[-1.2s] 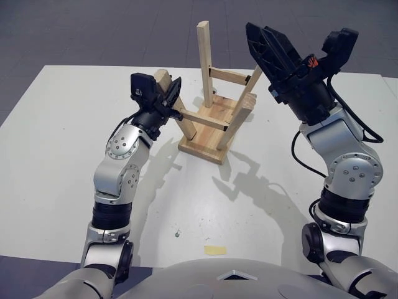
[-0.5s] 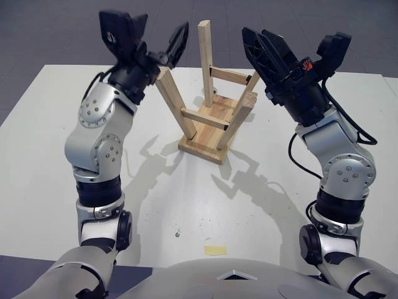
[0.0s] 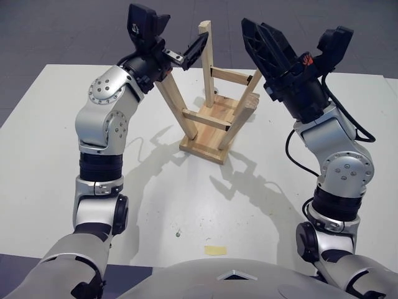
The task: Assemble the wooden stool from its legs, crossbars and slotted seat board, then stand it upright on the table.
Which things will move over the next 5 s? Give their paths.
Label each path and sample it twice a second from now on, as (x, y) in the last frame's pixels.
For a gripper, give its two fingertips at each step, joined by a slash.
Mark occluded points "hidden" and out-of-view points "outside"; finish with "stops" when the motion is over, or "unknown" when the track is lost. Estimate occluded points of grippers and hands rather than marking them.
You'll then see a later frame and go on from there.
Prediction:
wooden stool: (212, 107) (212, 107) (203, 110) (199, 112) (199, 113) (201, 117) (203, 123) (211, 125) (210, 125) (213, 130) (216, 130)
left gripper: (208, 32)/(170, 16) (187, 9)/(143, 4) (138, 20)/(95, 21) (129, 104)/(95, 93) (174, 147)/(150, 124) (186, 158)/(165, 132) (187, 165)/(167, 137) (183, 154)/(163, 126) (184, 155)/(172, 138) (185, 151)/(178, 143) (177, 125)/(172, 122)
right gripper: (244, 19)/(262, 23) (280, 23)/(299, 35) (220, 108)/(240, 97) (227, 148)/(247, 136) (222, 142)/(239, 126) (225, 152)/(240, 134) (232, 168)/(246, 148) (231, 169)/(248, 149) (235, 160)/(247, 148) (242, 144)/(250, 140) (248, 130)/(254, 129)

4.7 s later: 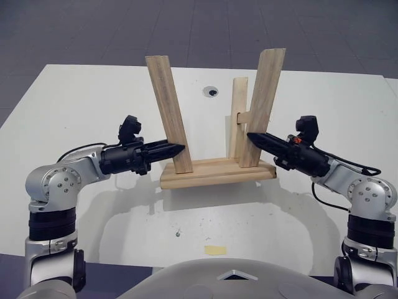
wooden stool: (215, 135) (216, 126) (216, 126) (220, 124) (224, 127) (220, 107) (216, 87) (213, 75) stops
left gripper: (185, 147)/(179, 141) (171, 110)/(167, 110) (160, 166)/(149, 143) (176, 159)/(171, 135) (186, 152)/(180, 140) (178, 108)/(172, 109) (169, 65)/(164, 79) (157, 34)/(145, 55) (139, 21)/(110, 39) (153, 38)/(116, 45) (137, 35)/(98, 42)
right gripper: (247, 134)/(254, 133) (248, 127)/(254, 127) (262, 168)/(273, 148) (245, 173)/(257, 153) (246, 167)/(256, 157) (264, 125)/(269, 127) (282, 82)/(281, 97) (292, 63)/(295, 83) (289, 79)/(311, 93) (290, 83)/(321, 93) (283, 85)/(314, 94)

